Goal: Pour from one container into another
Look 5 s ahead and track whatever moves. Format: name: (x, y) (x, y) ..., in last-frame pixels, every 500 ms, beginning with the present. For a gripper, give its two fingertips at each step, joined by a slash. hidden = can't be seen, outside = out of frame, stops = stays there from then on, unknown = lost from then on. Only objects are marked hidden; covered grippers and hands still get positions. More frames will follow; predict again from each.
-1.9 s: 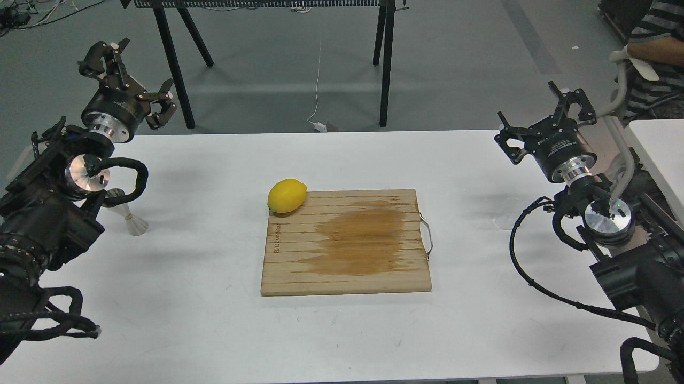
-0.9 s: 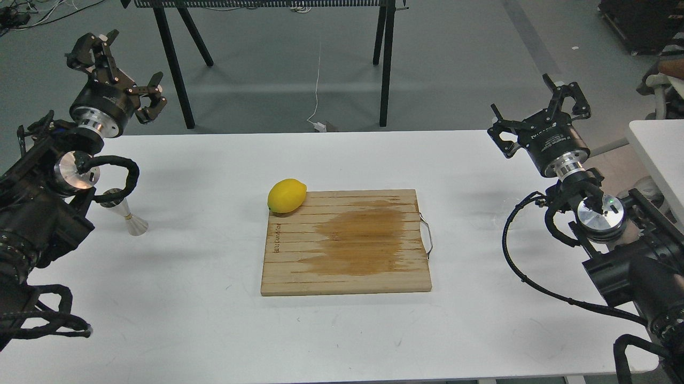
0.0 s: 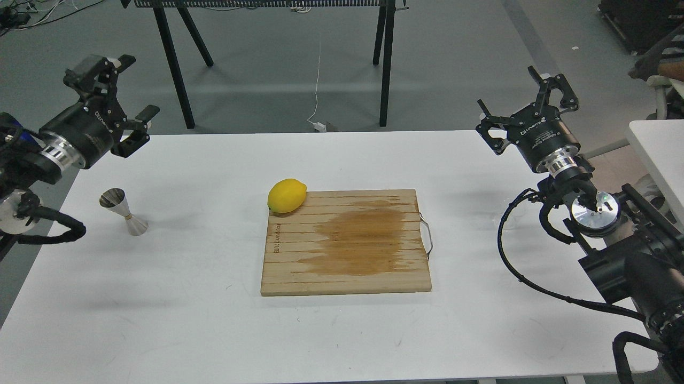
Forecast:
steel jigger: (124, 212) (124, 212) (124, 212) (124, 212) (124, 212) (124, 212) (127, 207) (159, 183) (257, 145) (351, 170) (362, 203)
robot's left gripper: (132, 58)/(154, 103) (147, 161)/(135, 191) (140, 238)/(102, 242) (150, 223)/(107, 222) (143, 212)/(102, 215) (148, 205)/(115, 208) (134, 212)/(134, 212) (158, 176)/(158, 176) (248, 131)/(248, 131) (372, 183)/(372, 183) (361, 205)/(361, 205)
robot's right gripper: (530, 69)/(484, 99) (531, 69)/(485, 98) (529, 67)/(483, 97) (528, 68)/(482, 98) (528, 69)/(482, 99) (529, 69)/(483, 99) (532, 68)/(486, 98) (530, 68)/(484, 98) (561, 65)/(512, 94) (593, 72)/(541, 99) (594, 69)/(542, 96)

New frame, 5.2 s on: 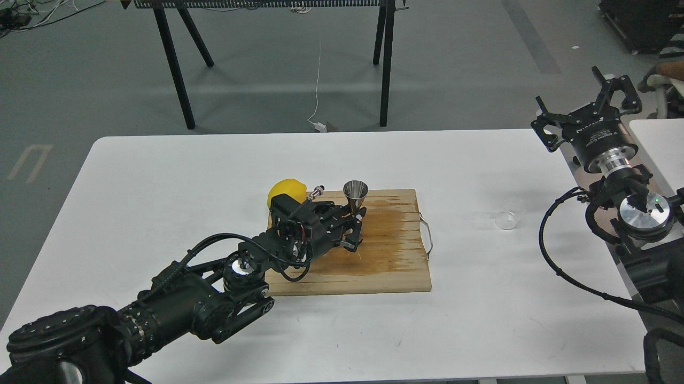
steel jigger: (355, 210) (367, 219) (369, 228) (370, 237) stops
robot's left gripper: (362, 211)/(362, 211) (375, 222)/(373, 221) (383, 239)/(371, 229) (391, 249)/(364, 225) (390, 254)/(361, 228) (391, 255)/(362, 228) (392, 261)/(362, 235) (386, 258)/(357, 230) (330, 253)/(301, 227) (200, 150)/(169, 157) (88, 49)/(121, 93)
robot's right gripper: (594, 69)/(542, 96) (594, 69)/(541, 96) (593, 69)/(541, 96) (594, 67)/(541, 94) (594, 65)/(542, 92) (594, 65)/(542, 92) (593, 64)/(540, 91) (593, 63)/(540, 90) (594, 63)/(542, 90) (592, 59)/(539, 87) (588, 47)/(535, 81)

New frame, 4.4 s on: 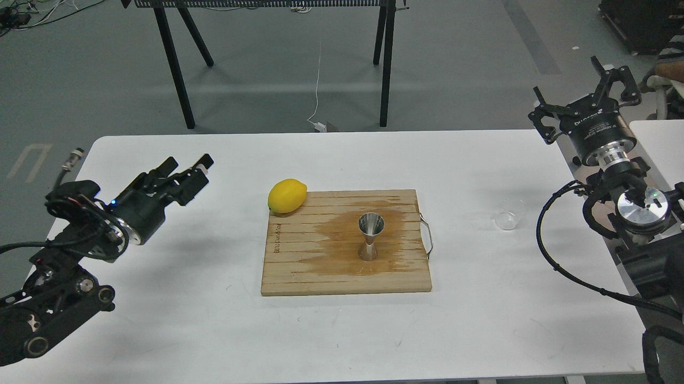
small clear glass cup: (508, 214) (508, 214) (508, 214) (508, 214) (508, 214) (508, 214) (508, 214) (508, 214) (505, 207) (490, 188) (450, 155)
robot's left gripper: (215, 164)/(181, 162) (96, 58)/(125, 102) (90, 31)/(129, 75) (88, 25)/(127, 70) (87, 20)/(127, 66) (83, 17)/(123, 63) (82, 16)/(122, 63) (75, 15)/(116, 62) stops
robot's right gripper: (593, 59)/(540, 87) (586, 43)/(532, 77) (612, 141)/(555, 163) (570, 210)/(521, 217) (554, 212)/(509, 217) (543, 213)/(502, 217) (532, 212)/(494, 216) (526, 209)/(501, 211) (511, 210)/(501, 212) (493, 185)/(483, 187) (455, 149)/(444, 154)

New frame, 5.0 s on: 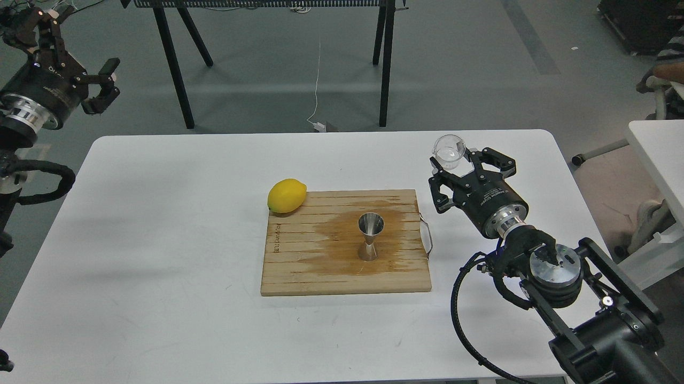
small clear glass cup: (449, 154) (423, 166) (397, 178) (390, 189) (384, 194) (377, 199) (375, 201) (379, 200) stops
robot's left gripper: (72, 10)/(113, 58) (65, 4)/(108, 52) outside/(103, 48) outside/(105, 43) outside/(103, 41) outside/(93, 37) outside/(91, 37) outside/(91, 37) outside/(91, 36) outside/(90, 35) outside/(86, 34)
robot's right gripper: (454, 148)/(443, 154) (424, 151)/(415, 160) (400, 163)/(394, 174) (401, 176)/(397, 187) (390, 181)/(387, 192) (380, 181)/(379, 192) (378, 185)/(378, 196) (383, 183)/(384, 193) (385, 181)/(386, 191) (377, 185)/(378, 194) (380, 178)/(382, 187)

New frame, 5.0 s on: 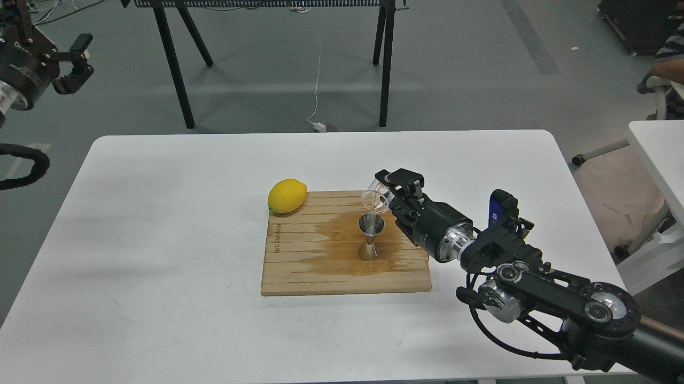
small clear glass cup: (378, 196) (376, 195) (374, 195) (373, 194) (375, 194) (378, 192) (387, 193) (453, 186) (520, 179) (536, 191) (524, 201)
robot's left gripper: outside/(85, 34) outside/(83, 30) outside/(80, 29) outside/(80, 29) outside/(80, 29) outside/(79, 28) outside/(79, 28) outside/(71, 25) outside/(75, 22) stops
robot's right gripper: (380, 178)/(382, 187) (379, 179)/(381, 189) (377, 178)/(379, 187) (373, 178)/(376, 186) (376, 177)/(379, 186) (378, 175)/(382, 183) (376, 174)/(380, 183) (439, 110)/(429, 121) (542, 158)/(526, 160) (544, 194)/(525, 194) (531, 204)/(508, 204)

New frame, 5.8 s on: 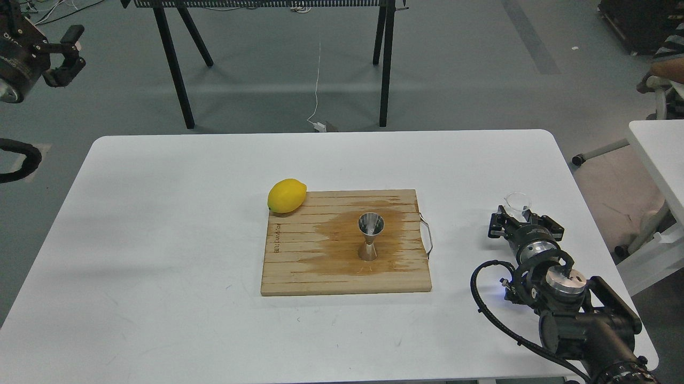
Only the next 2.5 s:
robot's left gripper: outside/(77, 25) outside/(75, 25) outside/(76, 25) outside/(75, 23) outside/(78, 27) (99, 25)/(141, 67)
robot's right gripper: (536, 212)/(495, 209) (520, 209)/(503, 208) (534, 210)/(493, 208) (541, 198)/(498, 197) (580, 73)/(526, 94) (573, 94)/(523, 118)

